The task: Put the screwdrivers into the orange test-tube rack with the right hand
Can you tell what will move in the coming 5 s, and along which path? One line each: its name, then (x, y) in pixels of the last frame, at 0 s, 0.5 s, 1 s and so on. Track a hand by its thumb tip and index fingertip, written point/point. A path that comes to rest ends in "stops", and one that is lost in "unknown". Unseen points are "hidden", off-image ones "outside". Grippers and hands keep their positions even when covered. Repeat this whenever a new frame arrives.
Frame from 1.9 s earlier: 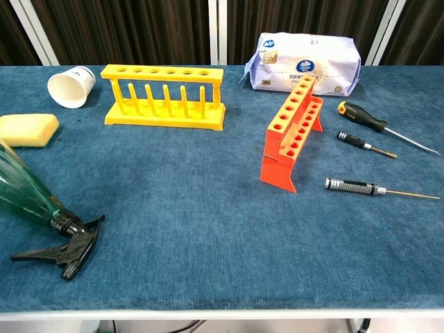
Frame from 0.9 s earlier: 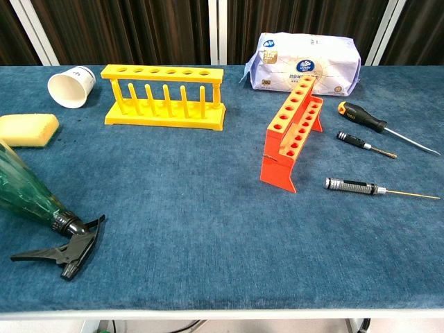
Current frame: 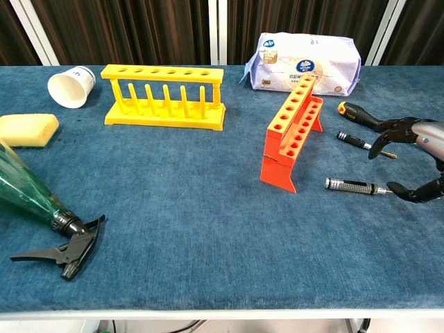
long silver-handled screwdriver: (375, 189) (375, 189) (374, 188) (370, 178) (365, 110) (344, 27) (317, 13) (307, 25) (297, 32) (300, 40) (303, 54)
black and silver robot hand: (388, 185)/(370, 157) (365, 191)/(354, 172) (356, 192)/(350, 178) (356, 181)/(350, 168) (361, 107)/(355, 95) outside (323, 1)/(314, 0) (317, 4)/(308, 4) (304, 11)/(297, 11) (308, 22)/(299, 16) (312, 38)/(300, 25)

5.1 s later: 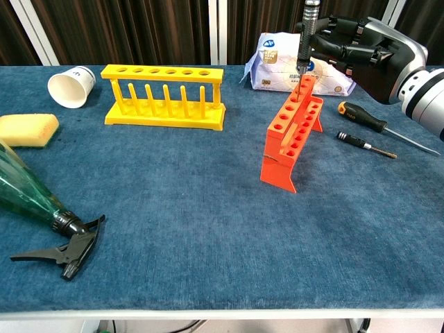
long silver-handled screwdriver: (304, 57) (306, 72) (304, 84) (299, 85) (294, 85) (298, 86) stops
black and silver robot hand: (312, 41)/(300, 27) (315, 58)/(302, 42) (313, 71)/(301, 52) (309, 79)/(302, 56) (319, 69)/(311, 35) (362, 52)/(358, 9) (400, 70)/(397, 25) (390, 116)/(385, 88) (371, 140)/(365, 122) (357, 145)/(352, 133) (354, 146)/(351, 137)

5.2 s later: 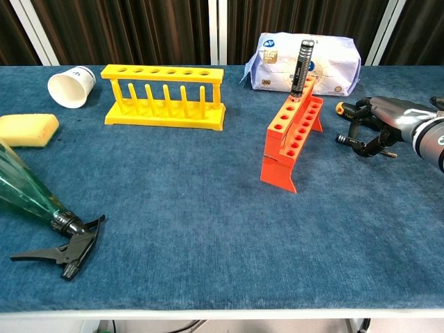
short black screwdriver: (363, 146) (364, 144) (369, 119) (363, 74) (348, 24) (317, 32) (305, 40) (307, 39) (309, 39) (312, 39) (314, 40)
black and silver robot hand: (353, 146)/(351, 138) (355, 145)/(352, 137) (363, 119)/(360, 111) (362, 71)/(359, 63) (353, 18)/(349, 12) (321, 28)/(316, 19) (311, 37)/(305, 26) (312, 36)/(307, 25) (314, 37)/(310, 27) (317, 36)/(314, 28) (319, 38)/(316, 29)

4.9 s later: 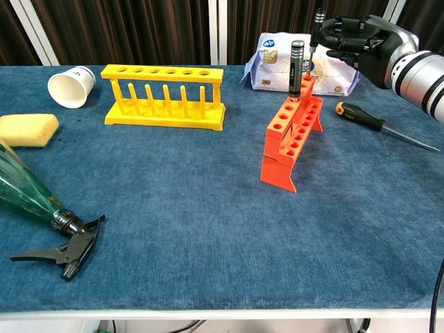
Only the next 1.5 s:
short black screwdriver: (314, 40) (312, 44) (310, 53) (309, 74)
black and silver robot hand: (319, 37)/(316, 28) (316, 42)/(314, 33) (314, 44)/(314, 31) (312, 35)/(323, 15)

